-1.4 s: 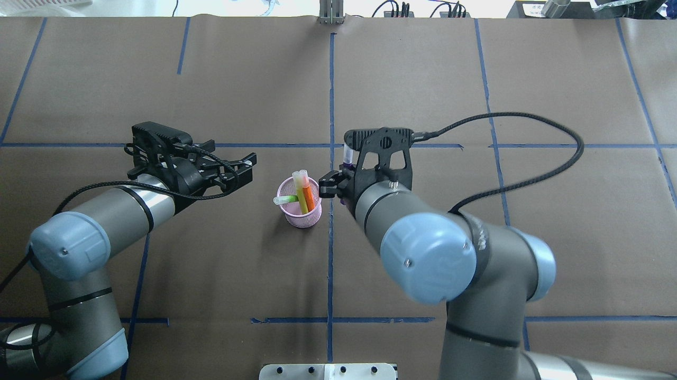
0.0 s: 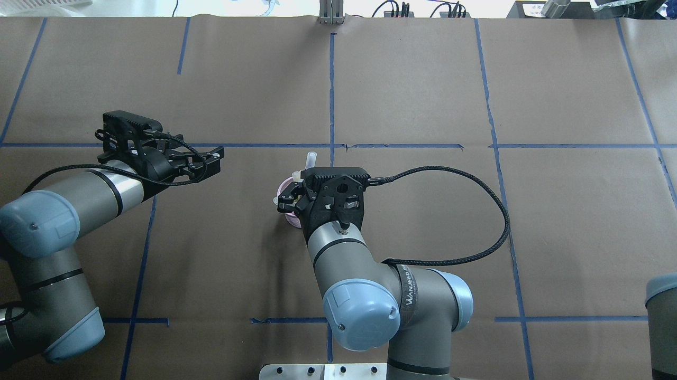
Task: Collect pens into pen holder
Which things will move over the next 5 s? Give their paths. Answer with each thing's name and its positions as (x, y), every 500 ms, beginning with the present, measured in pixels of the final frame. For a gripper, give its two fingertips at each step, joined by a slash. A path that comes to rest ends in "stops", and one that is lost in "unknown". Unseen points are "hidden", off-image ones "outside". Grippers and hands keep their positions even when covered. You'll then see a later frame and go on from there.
purple highlighter pen: (308, 174) (311, 181) hidden hidden (311, 195) stops
robot's left gripper: (185, 140)/(222, 151) (185, 140)/(222, 151) (185, 141)/(222, 152) (151, 139)/(187, 154) (58, 127)/(96, 151) outside/(12, 136) outside outside outside outside outside
robot's right gripper: (304, 175)/(312, 175) (304, 174)/(316, 174) (289, 175)/(326, 175) (304, 159)/(349, 161) (382, 133)/(424, 135) (484, 115)/(524, 114) (609, 118)/(648, 112) outside outside outside outside

